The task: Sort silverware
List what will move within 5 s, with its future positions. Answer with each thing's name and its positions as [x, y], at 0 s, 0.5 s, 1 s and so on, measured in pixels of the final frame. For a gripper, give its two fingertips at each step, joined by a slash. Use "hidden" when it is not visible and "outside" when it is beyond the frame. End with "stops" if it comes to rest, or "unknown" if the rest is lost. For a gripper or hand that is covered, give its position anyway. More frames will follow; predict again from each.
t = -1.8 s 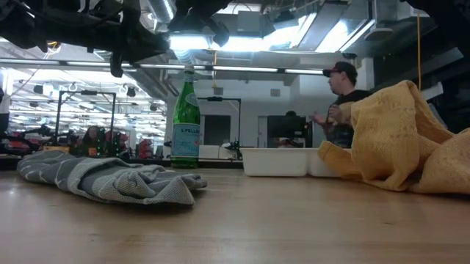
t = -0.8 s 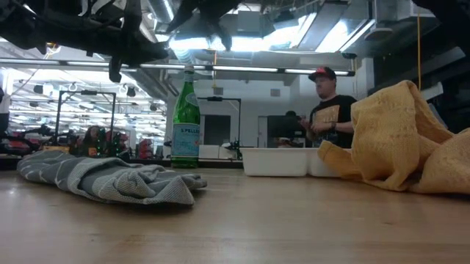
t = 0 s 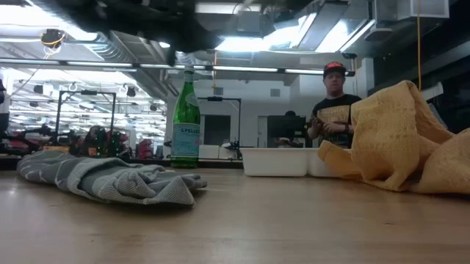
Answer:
silver metal utensil: [240, 29] [293, 54] [336, 77] [340, 107] [335, 127] [331, 139] [328, 147] hidden hidden hidden hidden
robot's left gripper: [219, 43]/[219, 43] [287, 66]/[287, 66] [319, 94]/[319, 94] [318, 130]/[318, 130] [307, 144]/[308, 144] [306, 151]/[306, 151] [307, 151]/[307, 151] [307, 151]/[307, 151] [306, 150]/[310, 151] [306, 138]/[312, 138] [301, 100]/[306, 98]
robot's right gripper: [289, 7]/[293, 11] outside [379, 30]/[380, 37] [391, 44]/[386, 54] [400, 76]/[393, 86] [417, 61]/[406, 73] [386, 48]/[378, 59] [392, 26]/[383, 38] [393, 34]/[384, 46] [393, 31]/[384, 43] outside/[399, 8]

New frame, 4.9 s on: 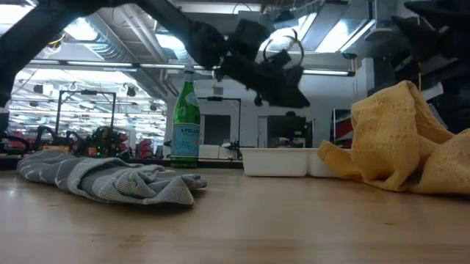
robot's left gripper: [304, 107]/[310, 106] [272, 62]/[276, 59] [208, 37]/[210, 32] [140, 29]/[139, 21] [123, 39]/[122, 30] [130, 66]/[128, 59] [130, 78]/[127, 72] [131, 83]/[128, 77] stops
robot's right gripper: outside/[398, 13] [394, 29]/[386, 39] [379, 63]/[375, 68] [374, 67]/[372, 71] stops

